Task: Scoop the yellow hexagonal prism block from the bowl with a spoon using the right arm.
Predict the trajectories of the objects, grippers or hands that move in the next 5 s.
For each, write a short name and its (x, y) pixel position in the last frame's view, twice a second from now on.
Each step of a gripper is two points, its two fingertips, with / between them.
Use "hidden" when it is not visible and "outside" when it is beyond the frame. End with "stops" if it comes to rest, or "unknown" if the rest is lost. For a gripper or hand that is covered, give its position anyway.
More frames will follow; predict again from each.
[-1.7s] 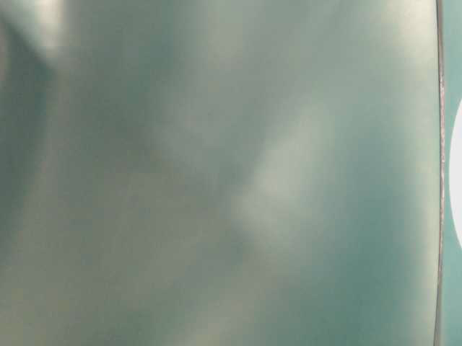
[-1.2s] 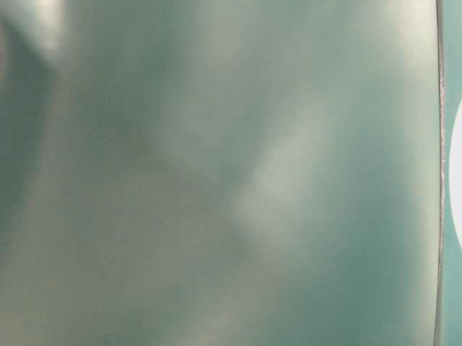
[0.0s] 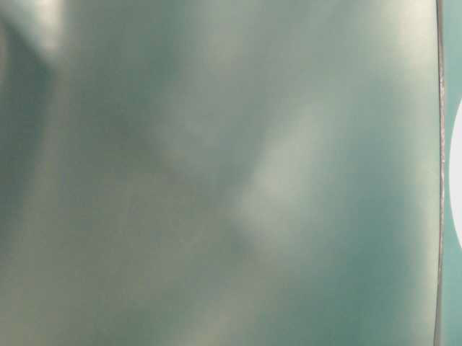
red plastic spoon: hidden hidden hidden hidden hidden hidden hidden hidden hidden (448, 59) (402, 90)

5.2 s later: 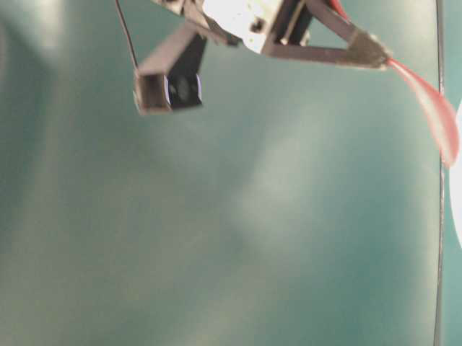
red plastic spoon: (420, 87) (438, 88) (459, 73) (460, 101) (461, 130) (454, 150) (421, 131) (408, 107) (427, 83) (450, 88) (460, 89)
black robot gripper: (385, 62)/(390, 56) (411, 79)/(413, 73) (456, 74)/(459, 69) outside outside outside outside (375, 91)/(378, 85) (395, 75)/(398, 68) (432, 87)/(435, 81) (455, 89)/(459, 85)

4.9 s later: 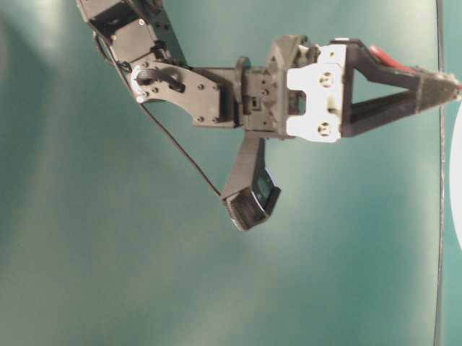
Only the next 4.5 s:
red plastic spoon: (460, 87) (461, 97) (461, 139) (450, 153) (439, 167) (428, 181) (389, 169) (349, 155) (310, 142) (307, 141)
yellow hexagonal prism block: hidden hidden hidden hidden hidden (441, 245) (398, 227) (354, 208) (309, 189) (306, 188)
black robot gripper: (455, 89)/(459, 85) outside outside outside outside (413, 165)/(419, 157) (374, 149)/(382, 142) (334, 133)/(343, 125) (294, 116)/(305, 109) (291, 115)/(302, 108)

